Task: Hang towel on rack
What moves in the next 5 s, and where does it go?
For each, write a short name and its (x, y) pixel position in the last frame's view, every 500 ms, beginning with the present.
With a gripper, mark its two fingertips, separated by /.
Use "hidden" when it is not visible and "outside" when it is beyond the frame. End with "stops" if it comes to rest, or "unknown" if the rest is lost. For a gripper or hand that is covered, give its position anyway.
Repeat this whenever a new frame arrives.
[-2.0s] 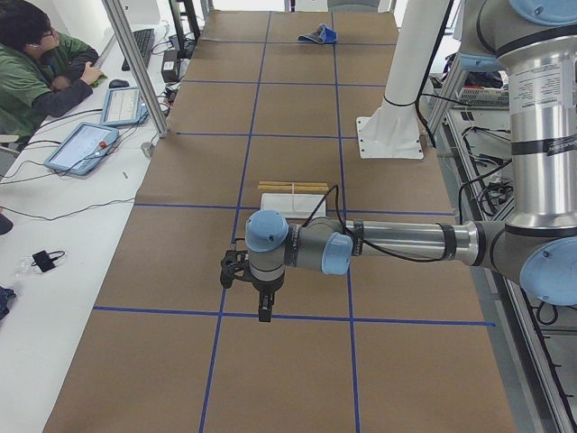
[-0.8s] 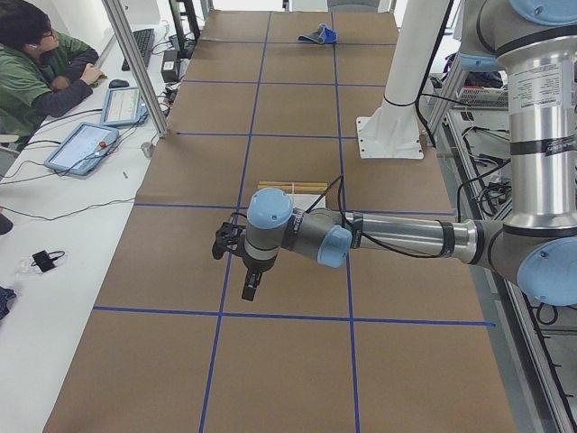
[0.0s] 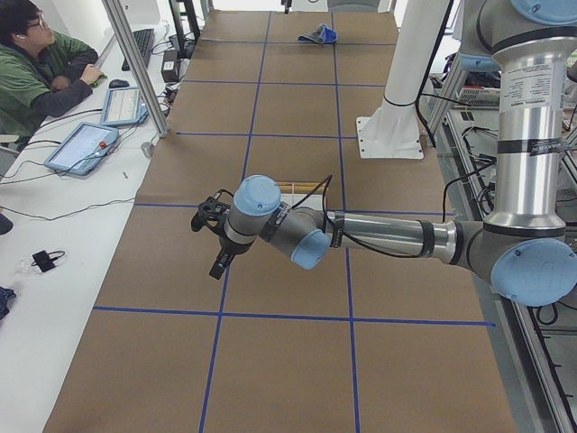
blue and grey towel: (319, 35) (319, 35) (319, 35) (319, 35) (319, 35) (319, 35) (315, 35) (304, 36) (293, 37) (276, 44) (259, 53)
robot's left gripper: (217, 272)/(234, 246) (216, 271)/(233, 245) (216, 270)/(233, 244) (217, 270)/(234, 244) (218, 271)/(235, 244) (218, 271)/(235, 244) (218, 271)/(235, 244) (219, 270)/(235, 244) (219, 269)/(234, 241) (216, 247)/(227, 218) (218, 184)/(221, 156)
robot's right gripper: (286, 14)/(282, 6) (291, 32)/(286, 24) (298, 40)/(292, 32) (304, 38)/(299, 31) (303, 38)/(300, 34) (301, 38)/(300, 36) (300, 37)/(300, 37) (296, 35)/(296, 35) (282, 23)/(282, 23) (264, 15)/(264, 15) (250, 28)/(250, 28)

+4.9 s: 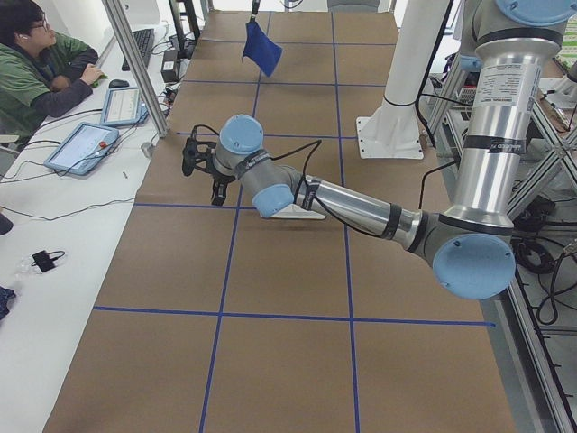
blue and grey towel: (261, 50) (259, 64) (264, 78) (270, 91) (282, 99) (289, 102) (290, 103) (288, 104) (286, 105) (280, 114) (274, 124)
robot's left gripper: (215, 198)/(219, 169) (236, 147)/(233, 120) (254, 125)/(247, 102) (271, 118)/(261, 96) (275, 108)/(265, 87) (275, 107)/(265, 87) (275, 107)/(266, 89) (273, 103)/(268, 94) (270, 99)/(270, 99) (270, 99)/(270, 98) (265, 99)/(264, 99)
robot's right gripper: (252, 24)/(252, 24) (256, 39)/(256, 39) (263, 53)/(263, 53) (269, 63)/(269, 63) (280, 74)/(279, 74) (286, 75)/(286, 75) (287, 75)/(287, 75) (286, 75)/(286, 75) (286, 75)/(286, 75) (288, 74)/(285, 73) (284, 64)/(279, 59)

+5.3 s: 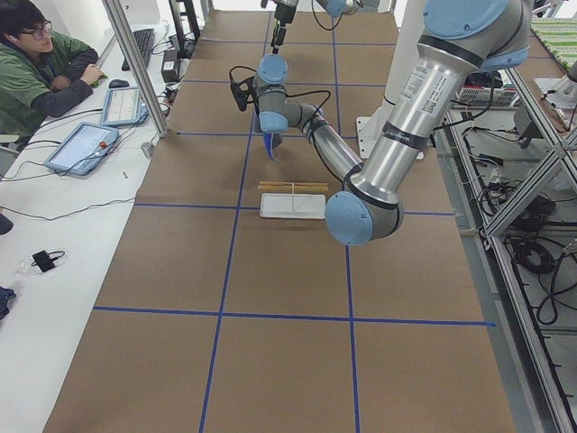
blue and grey towel: (270, 131) (263, 161) (255, 176) (247, 158) (272, 154) hidden hidden hidden hidden (268, 189) (268, 189)
robot's left gripper: (256, 103)/(256, 102) (249, 132)/(249, 132) (251, 160)/(251, 160) (239, 128)/(239, 128) (261, 112)/(261, 112) (270, 138)/(270, 138) (260, 180)/(260, 180) (265, 206)/(265, 206) (267, 225)/(269, 214) (261, 250)/(268, 225) (243, 294)/(256, 269)
robot's right gripper: (274, 54)/(273, 48) (261, 49)/(260, 38) (266, 33)/(262, 21) (270, 25)/(265, 14) (284, 16)/(281, 6) (292, 12)/(289, 3) stops

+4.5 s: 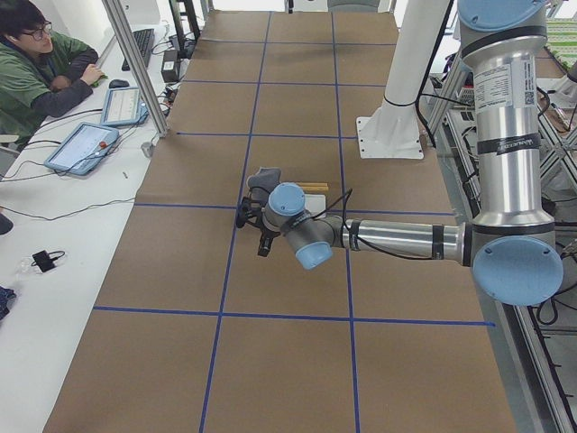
robot's left gripper: (261, 249)/(268, 224) (243, 292)/(256, 267) (248, 313)/(258, 284) (256, 305)/(264, 275) (261, 305)/(266, 274) (264, 306)/(270, 275) stops

